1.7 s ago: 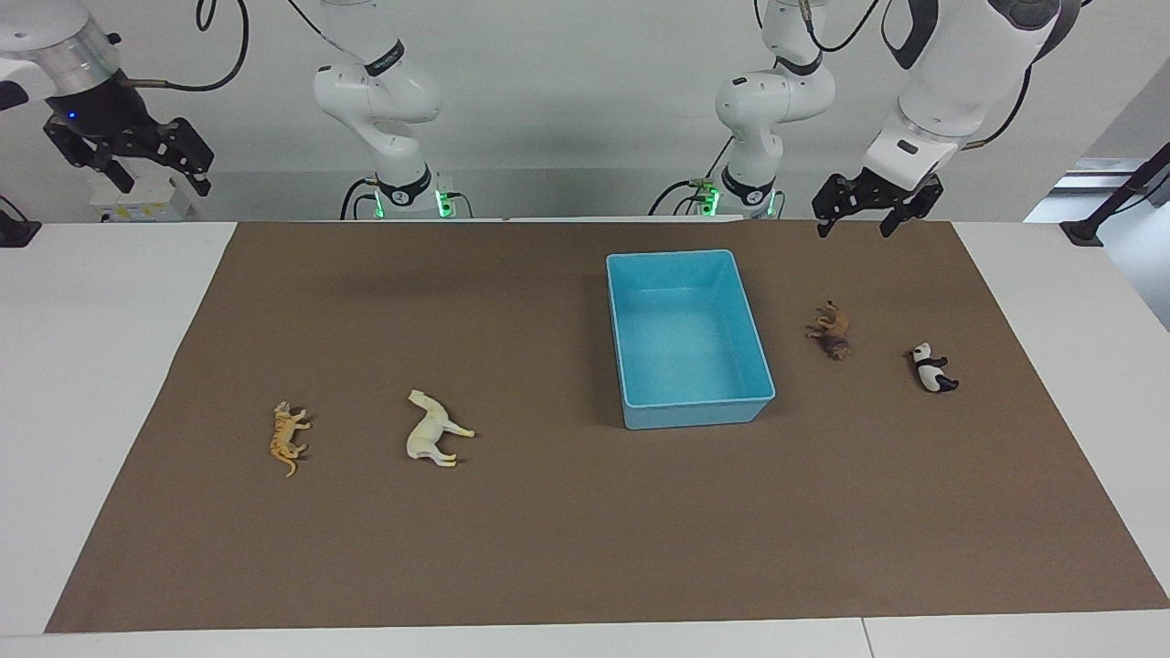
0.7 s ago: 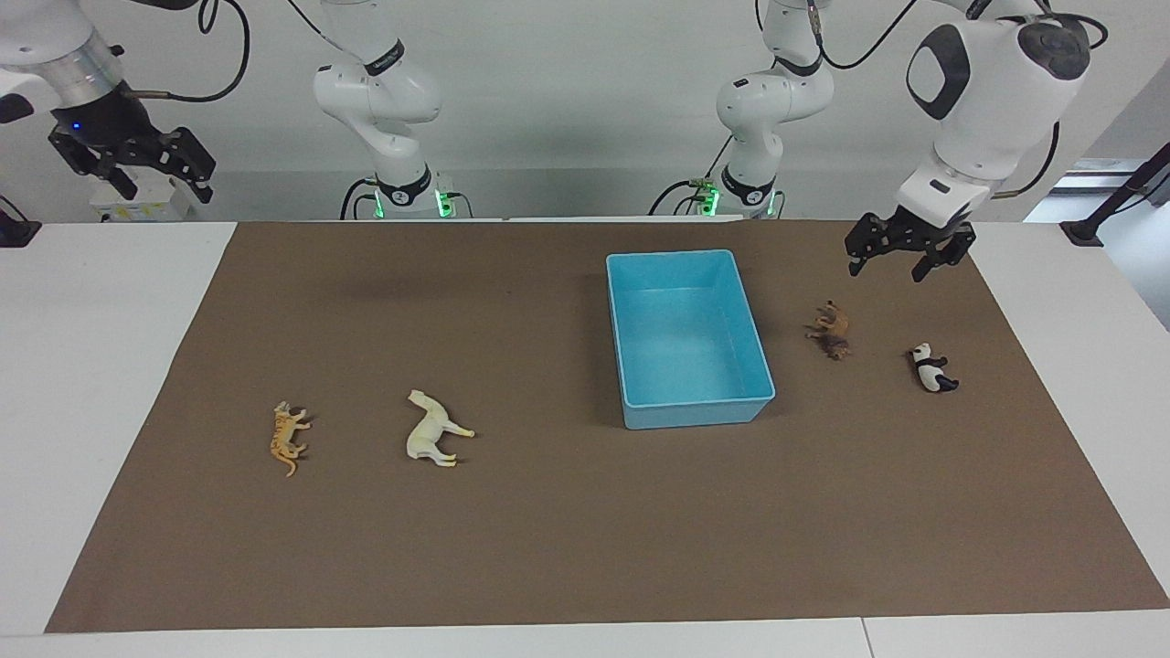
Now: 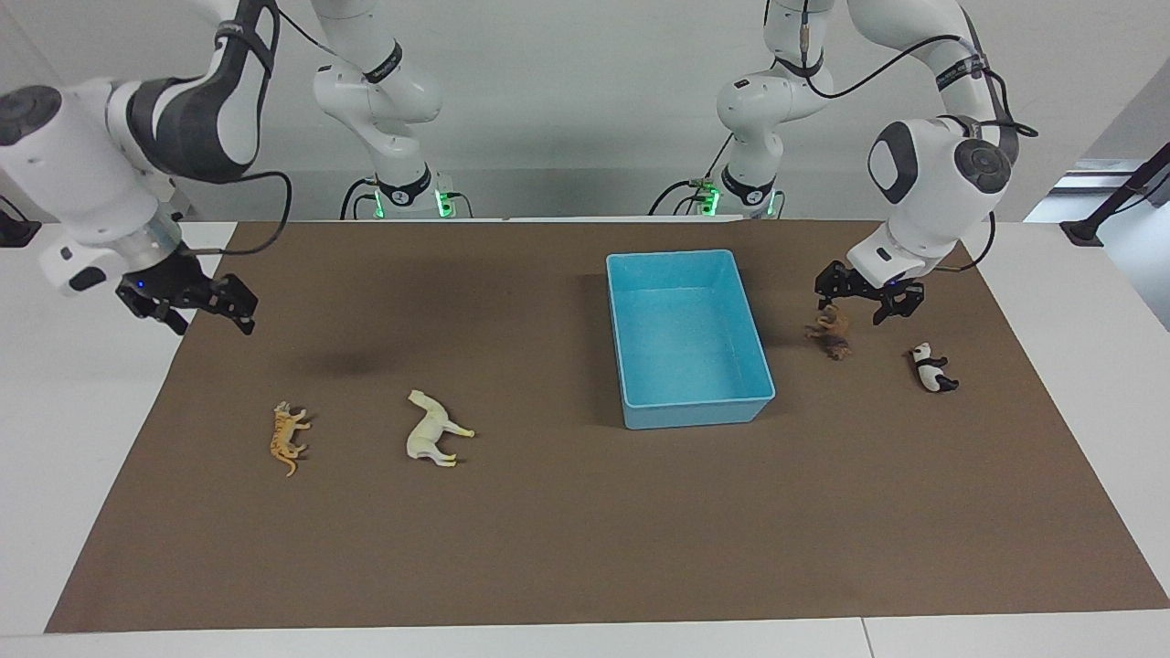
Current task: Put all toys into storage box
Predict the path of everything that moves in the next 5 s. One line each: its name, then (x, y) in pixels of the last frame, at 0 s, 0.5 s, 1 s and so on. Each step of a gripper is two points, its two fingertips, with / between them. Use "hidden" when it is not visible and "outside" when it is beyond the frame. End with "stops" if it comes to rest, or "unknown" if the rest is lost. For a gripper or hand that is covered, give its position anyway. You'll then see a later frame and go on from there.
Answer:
orange toy tiger: (287, 437) (287, 437) (287, 437) (287, 437) (286, 439) (282, 437) (271, 404) (366, 355) (575, 296) (683, 309) (707, 354)
brown toy lion: (830, 331) (830, 331) (830, 331) (830, 331) (822, 329) (791, 326) (704, 338) (654, 345) (654, 345) (650, 344) (642, 339)
robot's left gripper: (824, 307)/(875, 320) (806, 317)/(853, 332) (808, 325)/(854, 338) (805, 326)/(849, 338) (815, 334)/(840, 341) (777, 302)/(797, 304) (701, 279)/(743, 279) (823, 302)/(882, 309) (910, 345)/(964, 351) (913, 353)/(961, 355) (911, 358)/(956, 357)
robot's right gripper: (188, 334)/(249, 334) (219, 413)/(278, 411) (248, 444)/(304, 442) (261, 451)/(315, 446) (269, 451)/(306, 446) (271, 451)/(303, 446) (252, 429)/(286, 424) (322, 346)/(359, 348) (590, 287)/(624, 294) (662, 306)/(694, 312) (612, 301)/(663, 320)

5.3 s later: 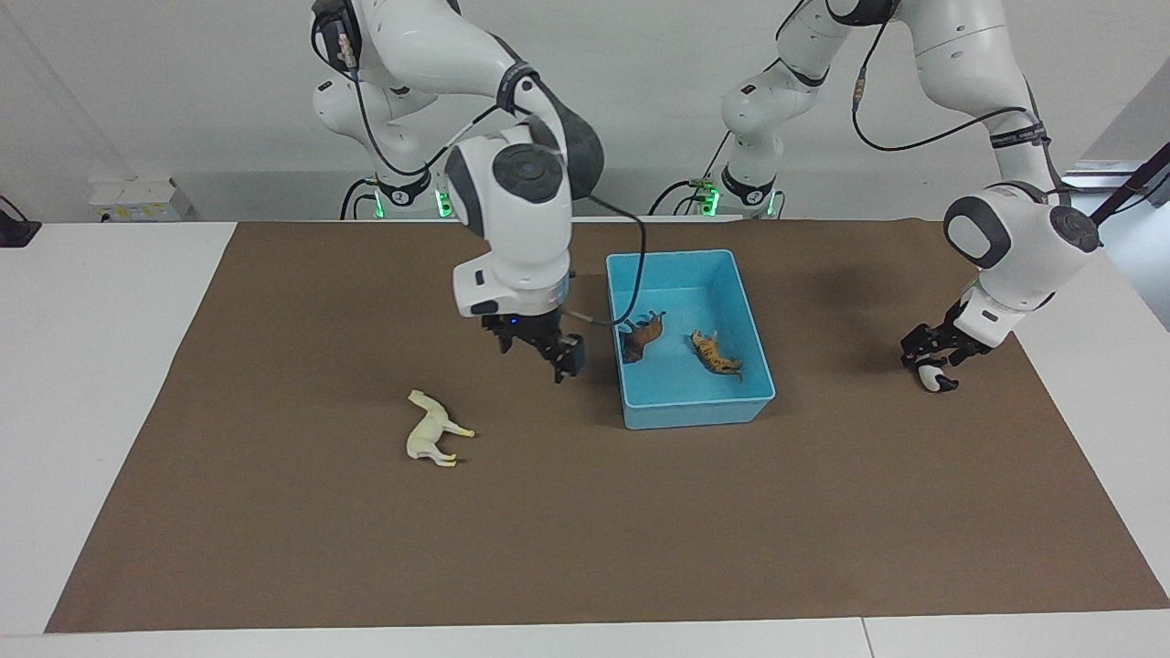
cream toy horse: (433, 430) (433, 430) (433, 430) (432, 430) (427, 433) (421, 417) (449, 332) (634, 275) (691, 313) (695, 351) (691, 358)
black and white toy panda: (932, 369) (932, 369) (933, 371) (927, 370) (870, 341) (727, 308) (669, 356) (669, 356) (669, 356) (663, 360) (656, 364)
robot's left gripper: (910, 362)/(954, 361) (905, 360)/(948, 358) (905, 362)/(938, 361) (914, 369)/(943, 368) (840, 328)/(873, 325) (714, 288)/(757, 283) (757, 293)/(812, 286) (870, 265)/(929, 257) (882, 242)/(942, 234) (877, 249)/(937, 242) (872, 247)/(933, 242)
robot's right gripper: (511, 349)/(560, 376) (414, 406)/(463, 427) (404, 417)/(451, 436) (398, 425)/(444, 443) (413, 439)/(434, 447) (401, 413)/(423, 422) (425, 326)/(449, 336) (620, 274)/(645, 279) (673, 316)/(696, 320) (644, 301)/(696, 317) (464, 336)/(524, 354)

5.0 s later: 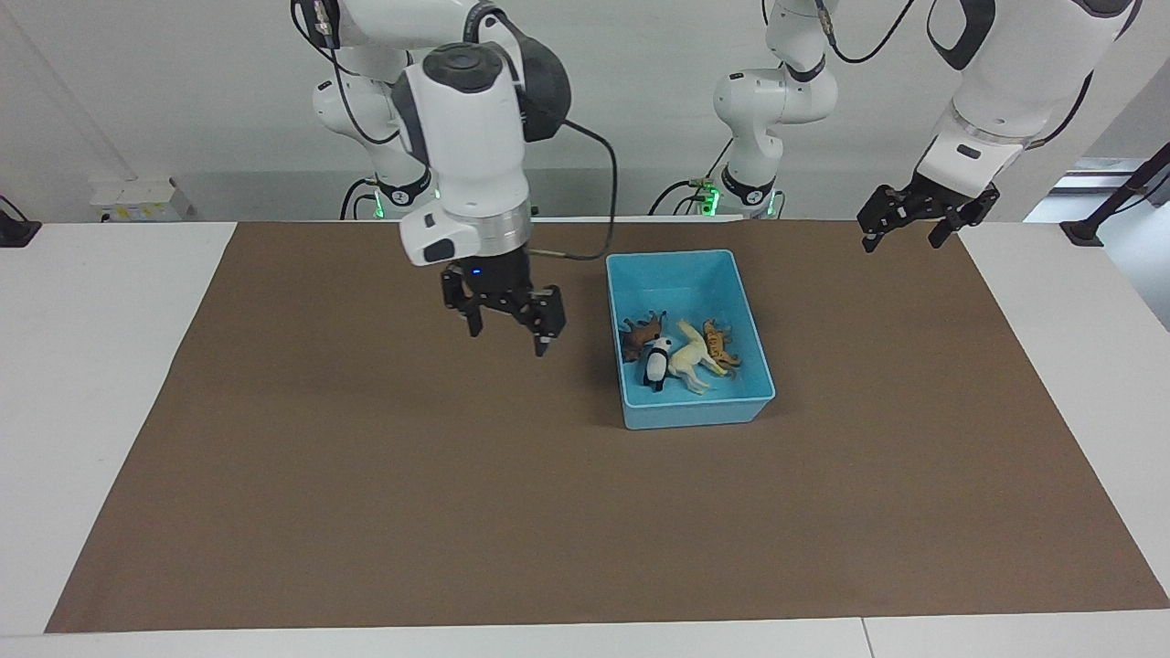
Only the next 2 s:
robot's left gripper: (871, 247)/(932, 242) (870, 245)/(932, 242) (868, 243)/(930, 240) (853, 229)/(913, 227) (850, 216)/(909, 213)
robot's right gripper: (483, 333)/(542, 350) (304, 361)/(370, 367) (197, 253)/(262, 253) (170, 200)/(237, 201) (156, 183)/(227, 185)

